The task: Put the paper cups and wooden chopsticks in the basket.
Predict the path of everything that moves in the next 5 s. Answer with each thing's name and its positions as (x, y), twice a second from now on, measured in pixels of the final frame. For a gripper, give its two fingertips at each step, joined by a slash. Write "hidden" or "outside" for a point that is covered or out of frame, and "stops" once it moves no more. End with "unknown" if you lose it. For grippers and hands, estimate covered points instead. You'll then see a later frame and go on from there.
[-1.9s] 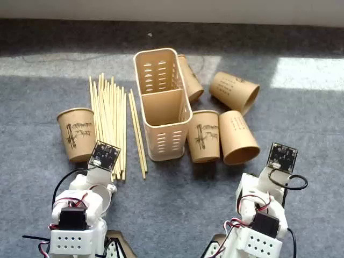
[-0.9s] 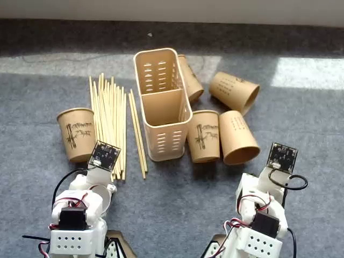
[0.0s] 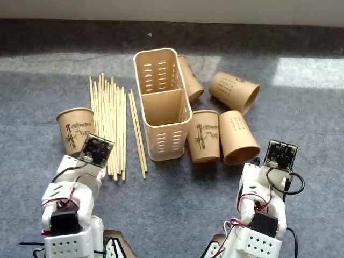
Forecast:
brown paper cup: (78, 134) (78, 134) (78, 134) (78, 134) (78, 134) (78, 134) (78, 134) (78, 137) (76, 146) (59, 115) (83, 77)
brown paper cup: (239, 138) (239, 138) (239, 138) (239, 138) (239, 138) (239, 138) (238, 138) (226, 141) (225, 149) (229, 166) (232, 173)
brown paper cup: (204, 136) (204, 136) (204, 136) (204, 136) (204, 136) (204, 136) (203, 136) (196, 135) (194, 136) (193, 137) (199, 137)
left gripper: (89, 161)/(95, 162) (49, 134)/(62, 137) (26, 110)/(58, 108) (22, 108)/(56, 105) (19, 106)/(54, 101) (17, 105)/(53, 100) (24, 111)/(57, 105) (43, 121)/(70, 114) (54, 131)/(67, 127) (39, 101)/(47, 98) (62, 64)/(69, 62)
right gripper: (257, 159)/(264, 162) (261, 154)/(270, 155) (258, 138)/(275, 139) (252, 143)/(268, 138) (245, 149)/(260, 138) (244, 151)/(263, 132) (243, 150)/(266, 128) (237, 152)/(255, 139) (239, 156)/(251, 147) (244, 165)/(252, 159) (247, 168)/(253, 164)

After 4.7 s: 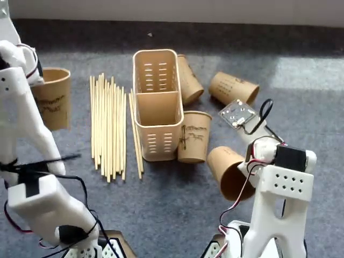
brown paper cup: (51, 98) (104, 62) (158, 26) (156, 33) (156, 42) (160, 48) (159, 50) (153, 64) (159, 67) (161, 71) (161, 71)
brown paper cup: (231, 173) (232, 173) (233, 173) (233, 173) (232, 175) (232, 175) (232, 175) (232, 175) (232, 175) (237, 152) (222, 86)
brown paper cup: (193, 137) (202, 137) (211, 138) (213, 139) stops
beige plastic basket: (158, 105) (159, 105) (160, 104) (161, 106) (158, 95) (158, 97) (157, 100) (157, 104) (160, 104) stops
left gripper: (31, 85)/(38, 82) (83, 51)/(89, 49) (135, 16)/(141, 16) (132, 30)/(138, 30) (133, 44)/(139, 44) (138, 51)/(143, 51) (136, 52)/(141, 52) (129, 66)/(134, 66) (135, 67)/(143, 67) (78, 19)/(134, 21) (17, 51)/(70, 44)
right gripper: (246, 169)/(253, 164) (247, 168)/(253, 163) (248, 168)/(254, 163) (248, 168)/(254, 163) (248, 169)/(254, 165) (248, 170)/(254, 165) (248, 170)/(254, 165) (248, 170)/(254, 165) (248, 170)/(254, 165) (252, 148)/(259, 144) (238, 82)/(245, 79)

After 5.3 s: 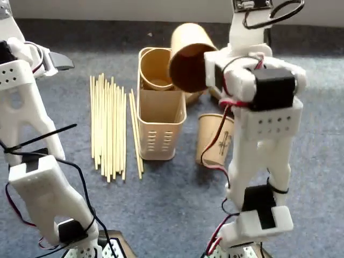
brown paper cup: (193, 58) (162, 98) (166, 81) (163, 68) (159, 64) (156, 66) stops
brown paper cup: (234, 93) hidden hidden (234, 93) (234, 93) (234, 93) (234, 93) (234, 92) (236, 91) (242, 89) (226, 61)
left gripper: (26, 75)/(74, 67) (23, 76)/(68, 68) (23, 76)/(68, 68) (23, 76)/(68, 68) (23, 76)/(68, 68) (23, 76)/(68, 68) (21, 78)/(66, 69) (21, 82)/(66, 74) (24, 89)/(69, 81) (24, 90)/(70, 82) (30, 90)/(76, 83)
right gripper: (211, 56)/(217, 54) (175, 92)/(182, 89) (182, 73)/(189, 70) (179, 64)/(186, 62) (174, 61)/(181, 59) (170, 56)/(193, 51) (210, 76)/(239, 72) (242, 94)/(267, 91) (242, 98)/(258, 97) (233, 99)/(243, 97) (224, 73)/(232, 69)

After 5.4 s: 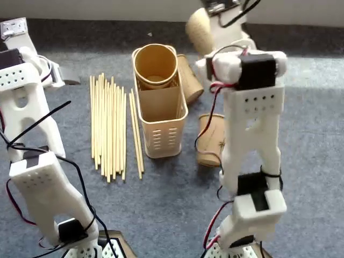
brown paper cup: (213, 38) (173, 56) (177, 62) (177, 50) (170, 52) (163, 58) (156, 64) stops
brown paper cup: (214, 139) (214, 139) (214, 139) (214, 139) (214, 139) (214, 139) (214, 139) (214, 139) (214, 143) (215, 147) (215, 149)
left gripper: (35, 90)/(80, 83) (68, 32)/(124, 38) (97, 47)/(150, 50) (93, 46)/(145, 47) (55, 44)/(108, 42) (12, 44)/(64, 37) (13, 45)/(66, 39) (19, 58)/(71, 52) (19, 58)/(71, 52) (19, 58)/(71, 52) (23, 58)/(74, 52)
right gripper: (216, 53)/(224, 47) (178, 71)/(186, 65) (170, 76)/(180, 69) (162, 63)/(174, 55) (156, 63)/(169, 55) (150, 68)/(164, 59) (167, 47)/(231, 21) (231, 81)/(270, 75) (237, 93)/(272, 89) (242, 105)/(274, 102) (235, 114)/(270, 114)

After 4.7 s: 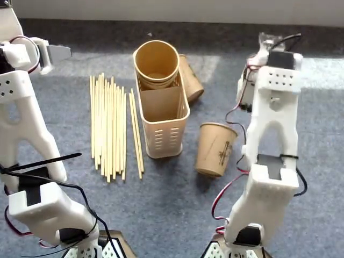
brown paper cup: (157, 71) (157, 71) (157, 71) (157, 71) (157, 71) (157, 71) (151, 72) (143, 73) (137, 74) (154, 71) (157, 71)
brown paper cup: (156, 68) (156, 68) (156, 68) (156, 68) (156, 68) (156, 68) (150, 69) (142, 70) (135, 70) (154, 68) (157, 68)
brown paper cup: (156, 64) (156, 64) (156, 64) (156, 64) (156, 64) (156, 64) (149, 65) (140, 66) (133, 66) (153, 64) (157, 64)
brown paper cup: (215, 149) (215, 149) (215, 149) (214, 153) (217, 149) (235, 57) (216, 33) (186, 31) (162, 29) (176, 25) (173, 37)
beige plastic basket: (161, 102) (161, 102) (161, 102) (161, 102) (161, 102) (161, 102) (157, 103) (152, 104) (149, 104) (160, 102) (163, 101)
left gripper: (19, 58)/(71, 52) (25, 57)/(76, 52) (30, 61)/(81, 56) (31, 62)/(82, 57) (31, 62)/(82, 57) (32, 64)/(84, 59) (29, 63)/(81, 58) (26, 63)/(77, 58) (23, 62)/(74, 57) stops
right gripper: (245, 110)/(275, 108) (229, 117)/(266, 118) (224, 123)/(256, 128) (224, 136)/(245, 141) (233, 138)/(242, 140) (249, 70)/(256, 73) (228, 50)/(235, 55) (198, 47)/(204, 53) (174, 45)/(179, 51) (185, 40)/(191, 45) (183, 51)/(188, 56)

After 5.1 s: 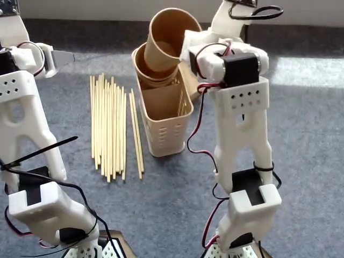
brown paper cup: (172, 40) (161, 52) (155, 56) (156, 59) stops
left gripper: (23, 62)/(74, 57) (24, 64)/(75, 59) (25, 66)/(76, 61) (26, 67)/(77, 62) (26, 68)/(77, 63) (26, 69)/(77, 64) (23, 71)/(73, 65) (29, 78)/(78, 74) (67, 109)/(112, 113) (81, 117)/(124, 125) (83, 121)/(124, 128)
right gripper: (181, 54)/(187, 59) (178, 56)/(198, 60) (199, 52)/(236, 57) (220, 62)/(255, 68) (211, 73)/(245, 78) (206, 84)/(237, 88) (215, 97)/(242, 99) (227, 98)/(255, 101) (250, 102)/(280, 107) (242, 133)/(266, 135) (221, 145)/(240, 143)

